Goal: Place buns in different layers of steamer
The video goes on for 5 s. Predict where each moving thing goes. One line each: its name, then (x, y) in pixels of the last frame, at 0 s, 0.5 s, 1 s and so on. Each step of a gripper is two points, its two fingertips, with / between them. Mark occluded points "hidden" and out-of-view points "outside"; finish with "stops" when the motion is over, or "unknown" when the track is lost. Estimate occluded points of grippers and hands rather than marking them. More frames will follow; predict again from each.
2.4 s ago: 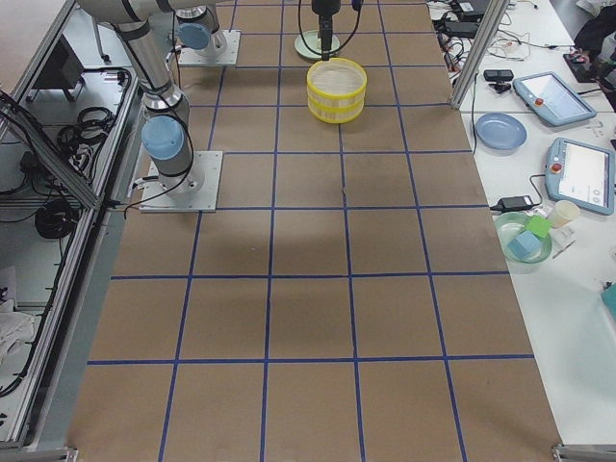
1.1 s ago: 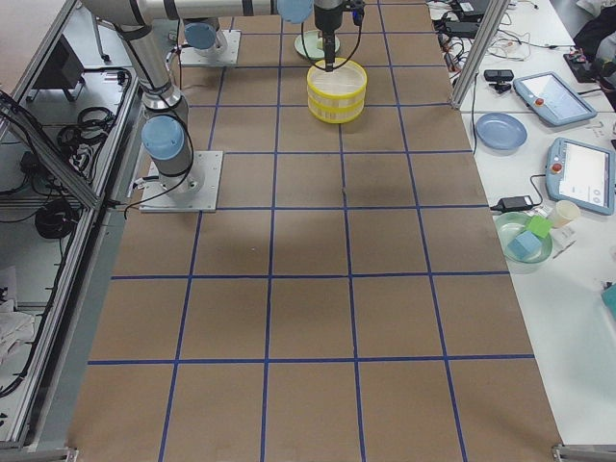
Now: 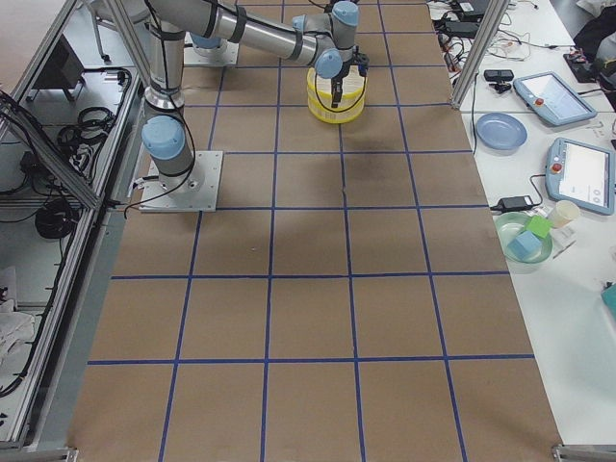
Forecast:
yellow steamer layer with pale liner: (337, 82) (333, 82) (328, 81) (324, 81) (323, 81) (322, 82) (321, 83) (321, 83) (323, 81) (327, 80) (331, 82)
robot's left gripper: (332, 25)/(324, 33) (331, 35)/(324, 43) (330, 40)/(325, 47) (328, 45)/(326, 47) (338, 36)/(338, 37) (351, 45)/(351, 45) (343, 73)/(343, 73) (339, 80)/(341, 82) (344, 59)/(346, 66) (343, 27)/(340, 37) (331, 28)/(323, 37)
robot's right gripper: (333, 99)/(334, 109) (336, 99)/(336, 100) (332, 92)/(332, 94) (328, 104)/(328, 105) (327, 105)/(327, 107) (327, 106)/(327, 108) (327, 106)/(327, 108) (327, 105)/(327, 107) (327, 104)/(327, 106) (331, 97)/(332, 98) (334, 99)/(334, 100)

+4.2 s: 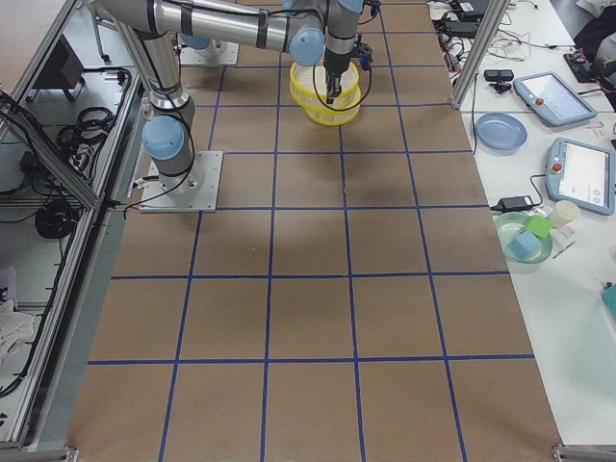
brown bun: hidden hidden hidden hidden hidden hidden (339, 30) (335, 44) (332, 57) (329, 71) (329, 71)
robot's left gripper: (345, 41)/(345, 52) (338, 26)/(332, 35) (328, 29)/(320, 38) (326, 34)/(318, 42) (323, 39)/(320, 42) (329, 36)/(328, 37) (339, 33)/(339, 34) (338, 48)/(339, 49) (334, 59)/(336, 60) (335, 52)/(343, 56) (338, 32)/(340, 42)
robot's right gripper: (329, 102)/(329, 104) (333, 96)/(333, 97) (335, 100)/(335, 101) (334, 104)/(334, 106) (333, 107)/(333, 108) (336, 79)/(338, 90) (313, 34)/(315, 49) (316, 39)/(321, 55) stops

